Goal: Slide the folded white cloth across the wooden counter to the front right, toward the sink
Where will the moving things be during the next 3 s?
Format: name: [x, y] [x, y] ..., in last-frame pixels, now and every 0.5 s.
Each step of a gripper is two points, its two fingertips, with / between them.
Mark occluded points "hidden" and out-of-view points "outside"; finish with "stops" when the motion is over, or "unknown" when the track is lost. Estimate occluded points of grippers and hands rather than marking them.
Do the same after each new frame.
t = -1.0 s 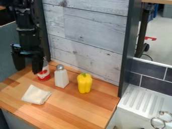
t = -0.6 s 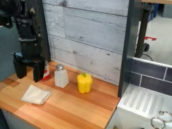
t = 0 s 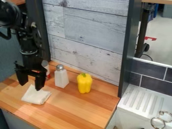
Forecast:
folded white cloth: [36, 96] [36, 96] [36, 96] [38, 98] [65, 113] [70, 117] [74, 119]
black robot gripper: [24, 85]/[38, 90] [24, 87]/[38, 92] [22, 95]/[36, 100] [24, 100]/[39, 104] [50, 112]/[64, 118] [54, 113]/[68, 121] [56, 114]/[70, 122]

